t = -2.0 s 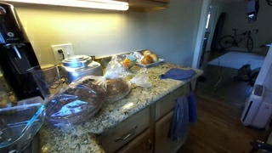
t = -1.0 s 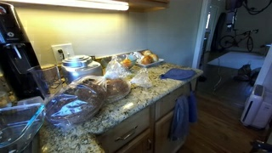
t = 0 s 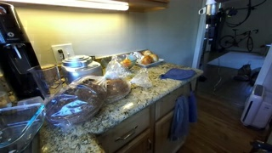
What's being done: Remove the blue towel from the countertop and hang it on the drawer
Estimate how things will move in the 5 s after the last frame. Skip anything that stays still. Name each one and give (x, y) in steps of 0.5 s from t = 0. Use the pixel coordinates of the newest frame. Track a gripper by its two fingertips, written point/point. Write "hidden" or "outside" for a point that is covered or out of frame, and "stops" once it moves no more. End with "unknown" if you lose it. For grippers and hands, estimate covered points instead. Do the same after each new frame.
gripper: (211, 39)/(210, 44) (192, 51)/(194, 56) (189, 55)/(191, 60) (183, 60)/(186, 65) (172, 68)/(178, 73) (167, 71)/(173, 76) (165, 71)/(171, 76) (165, 72)/(171, 76) (166, 73)/(170, 76) (167, 73)/(170, 75) (167, 74)/(168, 74)

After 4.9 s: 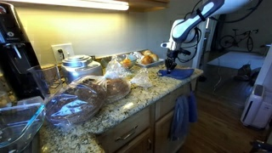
blue cloth pot holder: (177, 74) (180, 73) (182, 73) (183, 76) (185, 79) (189, 81) (201, 85) (209, 86) (210, 87) (215, 91) (217, 95)
gripper: (167, 73)/(168, 74) (168, 72)/(169, 73) (175, 70)/(175, 71) (180, 72)/(180, 72) (180, 72)/(180, 72) (183, 76)/(183, 76) (195, 79)/(195, 79) (205, 79)/(205, 79) (205, 80)/(205, 80) (210, 82)/(210, 82) (213, 89)/(213, 88)

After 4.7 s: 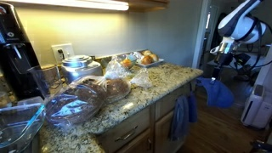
blue cloth pot holder: (218, 93) (217, 97) (217, 101) (216, 103) (213, 103) (210, 103) (209, 103) (207, 103) (206, 102) (207, 104) (208, 105)
gripper: (212, 85)/(212, 85) (214, 91)/(214, 91) (214, 96)/(214, 96) (213, 96)/(212, 96) (209, 96)/(209, 96) (207, 96)/(206, 96) (206, 97)/(206, 96) (204, 94)/(204, 94) (202, 94)/(202, 93) (204, 97)/(204, 97) (205, 97)/(205, 97)

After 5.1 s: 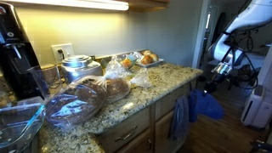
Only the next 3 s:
blue cloth pot holder: (208, 105) (207, 105) (205, 106) (199, 110) (196, 109) stops
gripper: (205, 97)/(205, 96) (203, 95)/(202, 95) (202, 99)/(202, 99) (203, 101)/(201, 99) (208, 99)/(204, 97) (210, 90)/(206, 90) (210, 85)/(206, 87)

